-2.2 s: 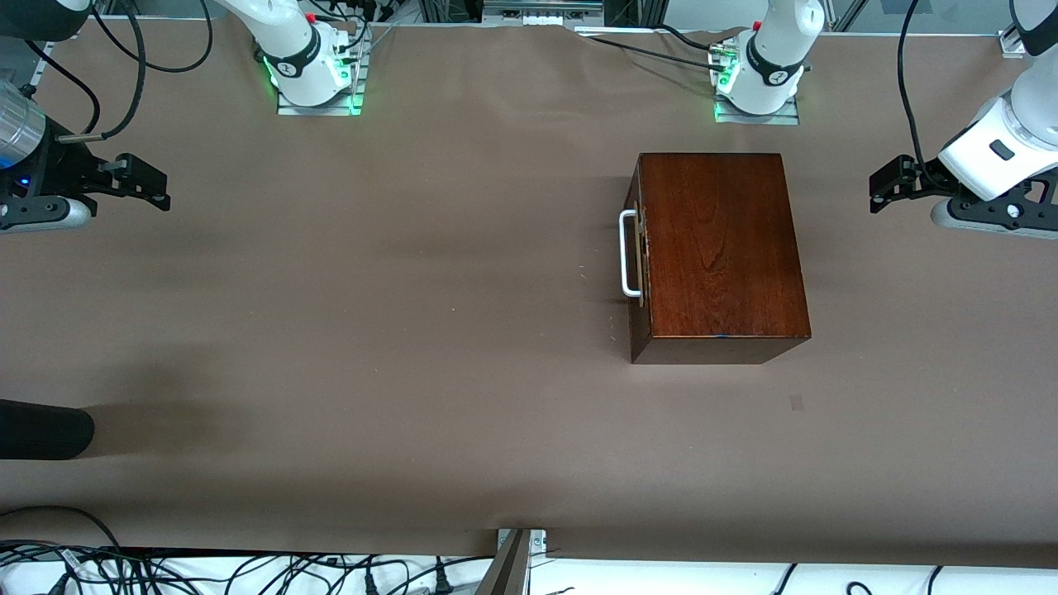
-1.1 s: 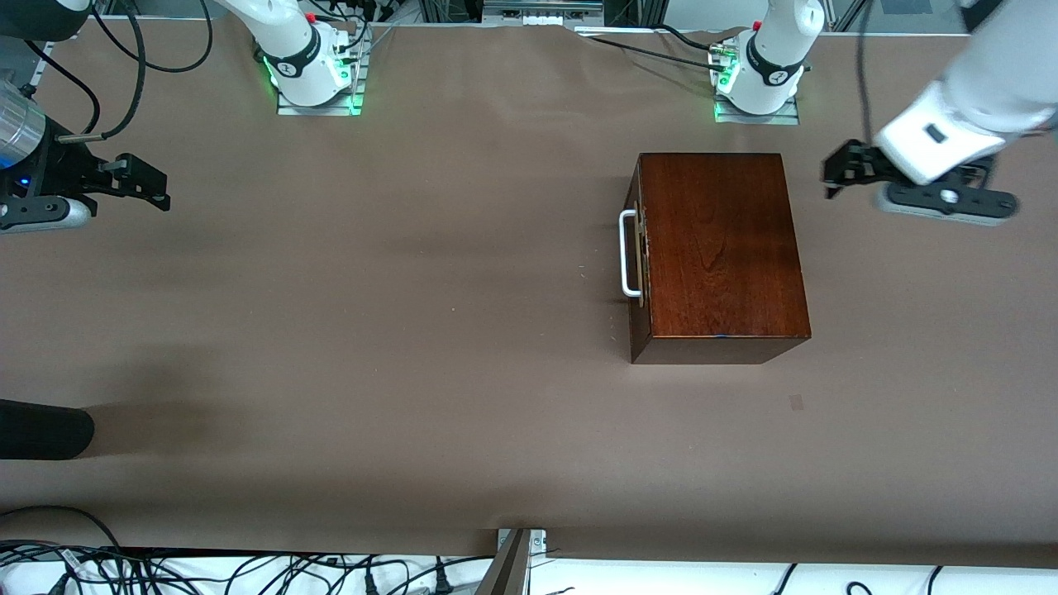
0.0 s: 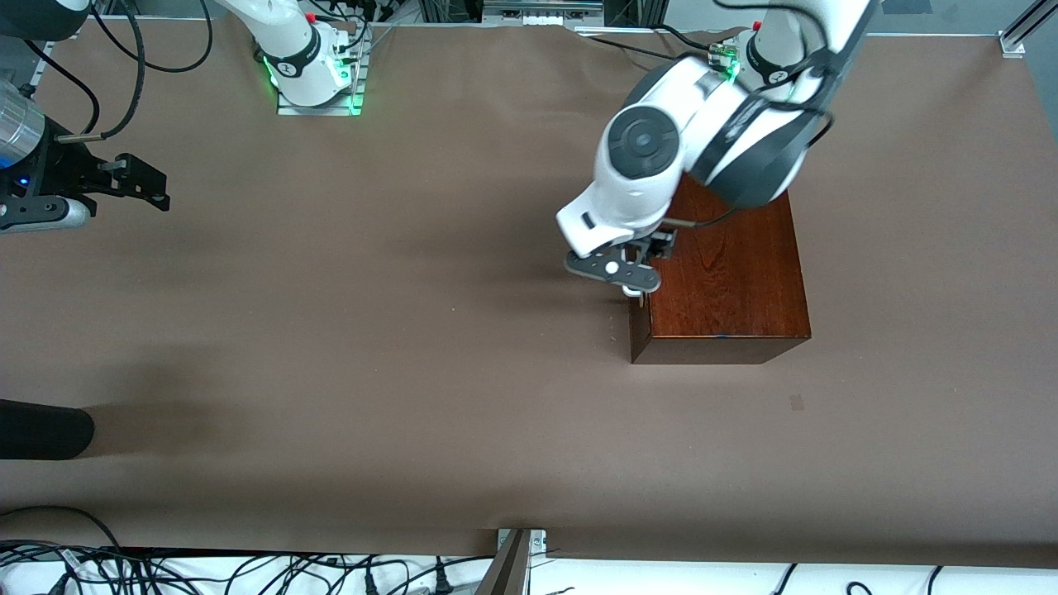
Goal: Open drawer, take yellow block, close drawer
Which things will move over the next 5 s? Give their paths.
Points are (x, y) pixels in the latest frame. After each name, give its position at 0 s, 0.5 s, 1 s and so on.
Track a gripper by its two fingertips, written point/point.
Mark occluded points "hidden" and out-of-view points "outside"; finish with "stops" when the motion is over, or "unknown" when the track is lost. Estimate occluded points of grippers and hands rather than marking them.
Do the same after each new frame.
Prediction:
wooden drawer with white handle: (709, 255) (709, 255) (709, 255) (709, 255) (709, 255) (704, 255) (697, 255) (684, 255) (673, 255) stops
robot's left gripper: (592, 239)/(645, 253) (571, 254)/(619, 262) (575, 251)/(622, 256) (584, 250)/(630, 251) (584, 252)/(629, 253) (578, 257)/(623, 258) (569, 262)/(614, 263) (550, 260)/(596, 261) (540, 258)/(586, 260) stops

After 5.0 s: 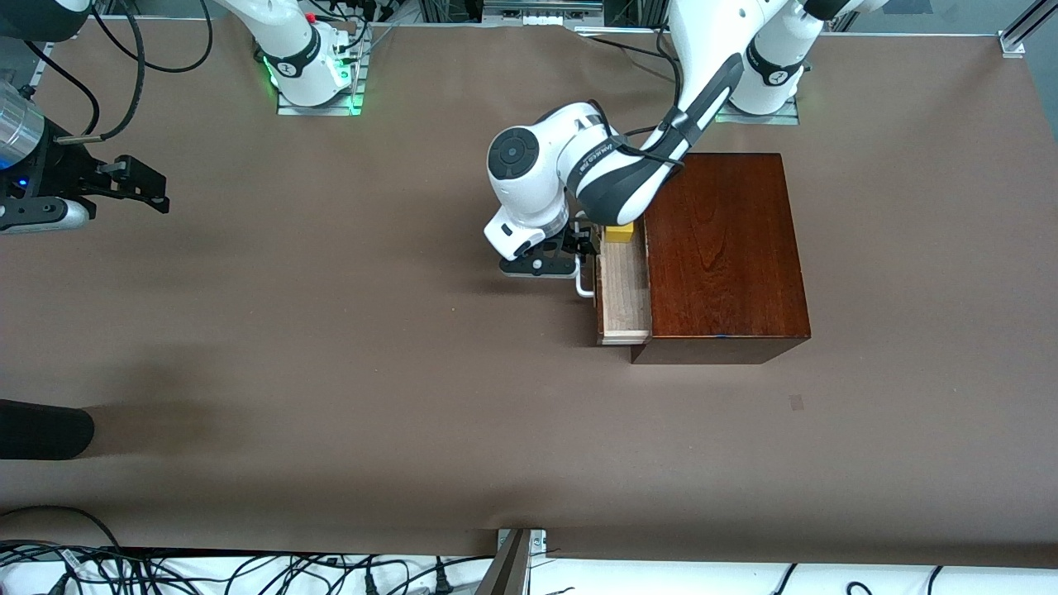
robot's left gripper: (535, 255)/(581, 256) (533, 247)/(580, 247) (583, 241)/(637, 247) (683, 210)/(745, 226) (750, 184)/(819, 198) (830, 196)/(897, 212) (873, 218)/(942, 232) (887, 238)/(957, 249) (890, 235)/(957, 241) (895, 234)/(962, 239) (885, 233)/(953, 240)
robot's right gripper: (95, 210)/(163, 205) (96, 210)/(164, 205) (110, 214)/(176, 208) (182, 237)/(243, 219) (335, 215)/(385, 180) (500, 197)/(531, 152) (581, 206)/(595, 161) (615, 214)/(618, 172) (619, 223)/(617, 182) (619, 231)/(617, 191) (621, 235)/(620, 196)

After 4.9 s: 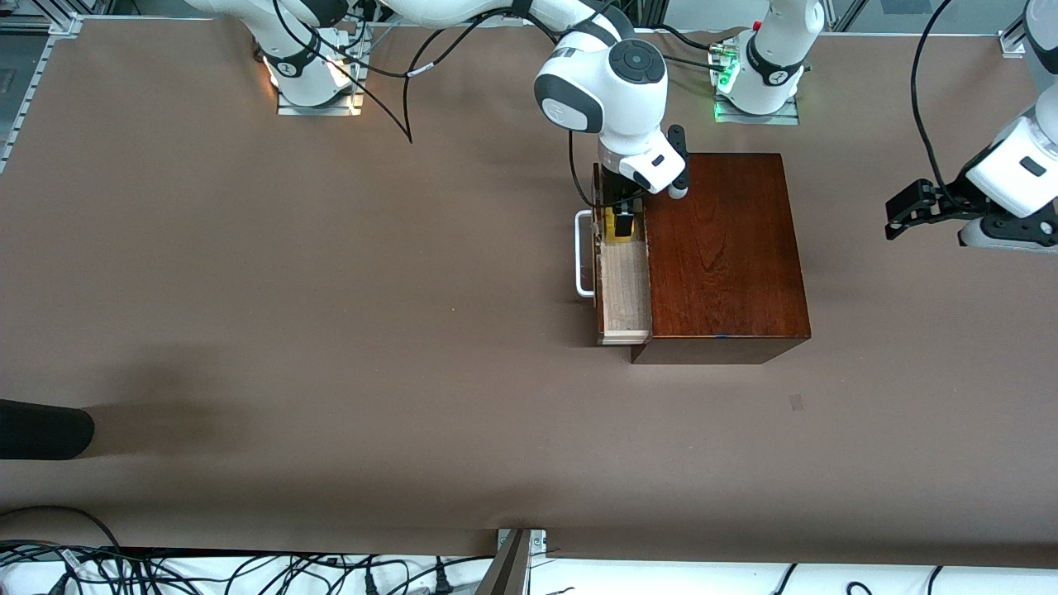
yellow block: (618, 223) (618, 223) (618, 223) (619, 201) (617, 163) (502, 214) (359, 265) (287, 286) (278, 287) (286, 290) (300, 292)
robot's left gripper: (889, 234)/(956, 240) (887, 232)/(954, 239) (885, 230)/(952, 238) (878, 229)/(946, 238) (878, 229)/(946, 238) (878, 229)/(946, 238) (855, 217)/(921, 228) (717, 184)/(771, 212) (563, 178)/(597, 223) (515, 212)/(519, 261) (547, 239)/(540, 284)
robot's right gripper: (621, 234)/(619, 194) (618, 242)/(617, 203) (616, 241)/(615, 216) (616, 233)/(615, 209) (617, 172)/(618, 146) (499, 214)/(512, 183) (340, 277)/(367, 247) (237, 289)/(266, 273) (247, 291)/(274, 287) (272, 289)/(297, 290) (286, 296)/(311, 296)

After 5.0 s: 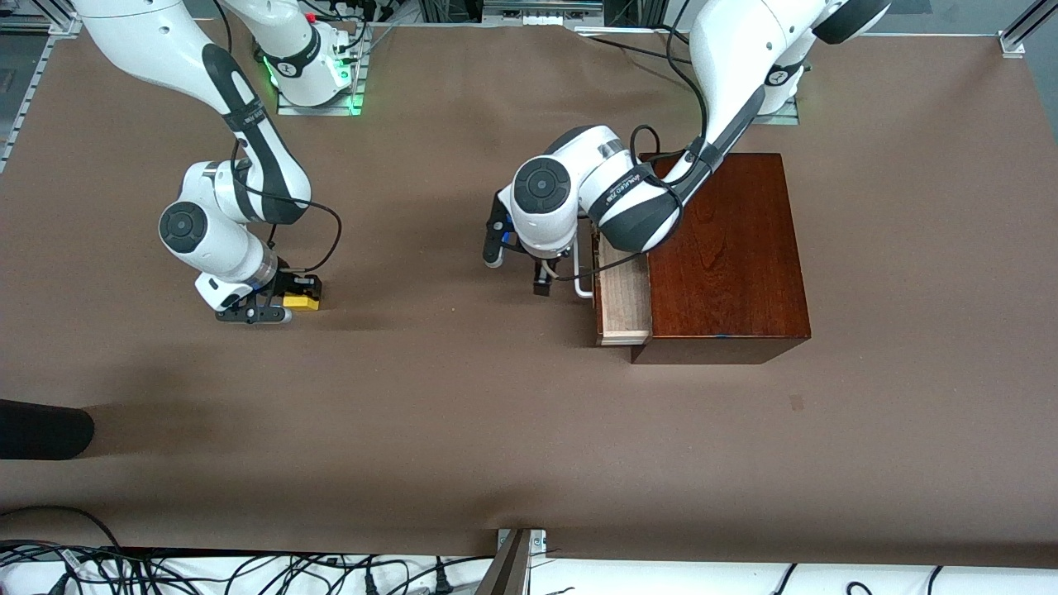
wooden drawer with white handle: (663, 255) (694, 255) (700, 255) (704, 255) stops
robot's left gripper: (552, 240)/(544, 284) (597, 248)/(593, 293) (617, 255)/(617, 301) (602, 247)/(603, 295) (656, 252)/(670, 306) (765, 230)/(794, 286) (816, 211)/(866, 259) (868, 212)/(936, 233) (871, 201)/(938, 209) stops
robot's right gripper: (287, 296)/(311, 296) (285, 298)/(317, 297) (212, 276)/(261, 274) (136, 209)/(196, 203) (117, 203)/(180, 197) (108, 201)/(173, 196) (101, 199)/(169, 195) (98, 201)/(167, 197) (108, 201)/(177, 196) stops

